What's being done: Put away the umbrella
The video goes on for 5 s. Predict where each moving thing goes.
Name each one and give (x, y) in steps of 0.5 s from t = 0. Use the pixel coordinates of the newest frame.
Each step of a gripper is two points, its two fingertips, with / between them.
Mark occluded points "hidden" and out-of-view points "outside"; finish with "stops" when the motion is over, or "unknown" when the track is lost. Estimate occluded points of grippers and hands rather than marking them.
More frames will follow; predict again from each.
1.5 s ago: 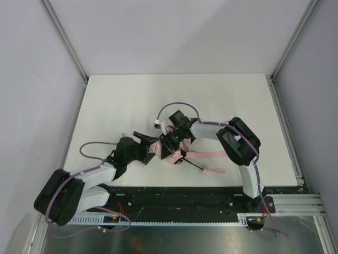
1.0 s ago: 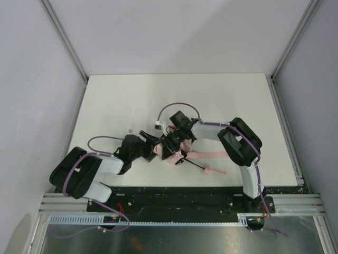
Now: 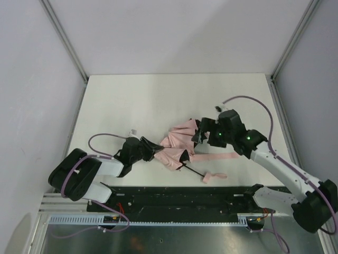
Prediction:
pink folding umbrella: (181, 148) (181, 149) (182, 150) (183, 152) (183, 153) (182, 154) (183, 153) (185, 152) (186, 152) (187, 152) (187, 149)
robot's left gripper: (161, 151)/(163, 147) (162, 154)/(165, 150) (162, 154)/(164, 151) (162, 155)/(164, 152) (163, 156)/(165, 152) (165, 157)/(167, 153) (164, 157)/(166, 154) (164, 158)/(166, 154) (165, 158)/(167, 154) (165, 158)/(167, 154) (165, 156)/(167, 151)
robot's right gripper: (192, 139)/(208, 142) (208, 155)/(217, 164) (200, 154)/(209, 164) (201, 161)/(201, 161) (199, 140)/(199, 140) (185, 123)/(185, 123) (174, 116)/(174, 116) (195, 124)/(199, 122) (201, 104)/(211, 103) (167, 160)/(176, 145) (170, 171)/(177, 156)

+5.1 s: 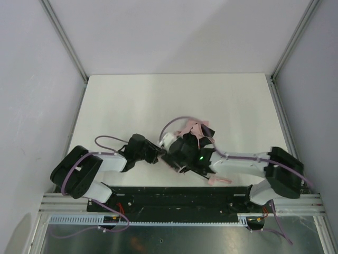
pink folding umbrella: (187, 149) (186, 150) (185, 151) (183, 152) (182, 154) (182, 154) (183, 154) (181, 154) (178, 152) stops
robot's left gripper: (164, 155)/(166, 151) (164, 155)/(166, 151) (164, 155)/(166, 151) (162, 155)/(164, 151) (161, 155)/(163, 151) (160, 157)/(162, 153) (160, 157)/(162, 154) (158, 155)/(160, 151) (146, 148)/(151, 134) (156, 160)/(161, 146) (162, 158)/(167, 145)
robot's right gripper: (172, 161)/(181, 149) (202, 137)/(205, 137) (196, 147)/(196, 147) (181, 161)/(181, 161) (181, 163)/(187, 160) (171, 166)/(185, 154) (163, 172)/(172, 159) (167, 163)/(168, 162) (163, 162)/(164, 161) (165, 161)/(165, 160) (166, 160)/(167, 160)

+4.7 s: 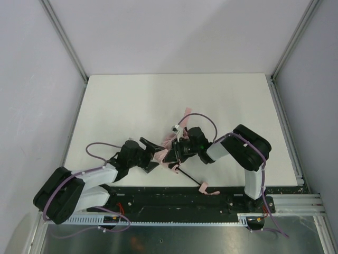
pink folding umbrella: (177, 151) (180, 150) (182, 150) (184, 149) (184, 148) (181, 142) (177, 140) (178, 141) stops
robot's left gripper: (158, 163)/(164, 148) (165, 154)/(167, 149) (167, 151)/(167, 150) (168, 150)/(168, 150) (167, 149)/(167, 149) (154, 151)/(160, 137) (156, 152)/(163, 138) (163, 148)/(169, 135) (165, 144)/(167, 140) (164, 146)/(167, 141) (164, 147)/(166, 143)
robot's right gripper: (165, 161)/(166, 160) (167, 158)/(168, 158) (167, 159)/(174, 154) (168, 167)/(179, 153) (174, 156)/(178, 152) (169, 149)/(171, 148) (169, 149)/(170, 148) (170, 150)/(171, 150) (170, 149)/(171, 149) (171, 155)/(181, 148) (166, 151)/(174, 141)

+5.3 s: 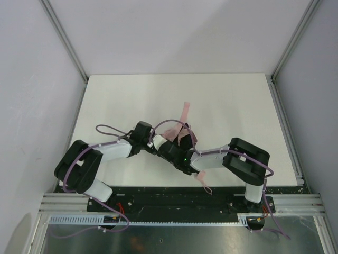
robot's left gripper: (163, 148)/(166, 144) (159, 150)/(165, 139) (153, 149)/(160, 135) (160, 153)/(168, 138) (156, 150)/(163, 135) (160, 151)/(168, 137) (165, 142)/(167, 139) (165, 145)/(168, 140) (164, 147)/(167, 142) (162, 148)/(165, 142) (152, 147)/(159, 132)
robot's right gripper: (168, 151)/(171, 147) (165, 150)/(168, 147) (164, 148)/(167, 147) (168, 149)/(169, 148) (169, 150)/(171, 149) (169, 150)/(171, 149) (170, 150)/(171, 149) (172, 151)/(181, 146) (164, 154)/(173, 143) (167, 150)/(170, 146) (165, 150)/(169, 146)

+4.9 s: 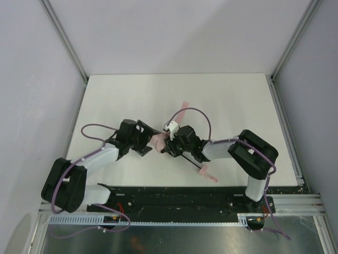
robot's left gripper: (152, 147)/(159, 133) (156, 153)/(164, 139) (161, 145)/(165, 139) (163, 147)/(165, 144) (162, 148)/(164, 144) (162, 148)/(164, 145) (155, 149)/(163, 137) (150, 140)/(158, 126) (158, 146)/(165, 132) (158, 143)/(161, 136) (160, 140)/(162, 137)
robot's right gripper: (165, 150)/(169, 146) (164, 149)/(167, 147) (164, 149)/(167, 147) (166, 150)/(174, 146) (160, 151)/(168, 139) (163, 151)/(167, 146) (165, 144)/(167, 142) (163, 141)/(165, 140) (162, 142)/(164, 141) (162, 143)/(164, 141) (161, 145)/(169, 140)

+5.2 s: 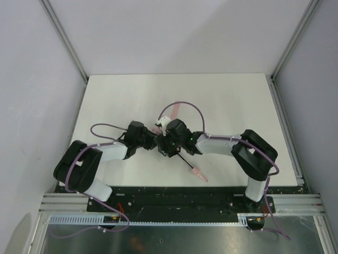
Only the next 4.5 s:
pink folding umbrella: (171, 144) (171, 144) (171, 143) (170, 144) (170, 145) (170, 146) (170, 146) (172, 145) (177, 140) (182, 136)
robot's left gripper: (160, 141)/(161, 138) (159, 142)/(161, 139) (149, 144)/(158, 131) (153, 145)/(162, 132) (159, 144)/(164, 136) (161, 141)/(164, 137) (160, 143)/(163, 139) (154, 145)/(163, 135) (140, 126)/(151, 119) (160, 130)/(167, 124)
robot's right gripper: (159, 150)/(169, 142) (165, 145)/(167, 144) (165, 145)/(167, 143) (163, 147)/(165, 146) (164, 147)/(166, 146) (159, 152)/(170, 145) (161, 152)/(172, 143) (166, 145)/(170, 143) (175, 148)/(178, 147) (180, 136)/(182, 136)

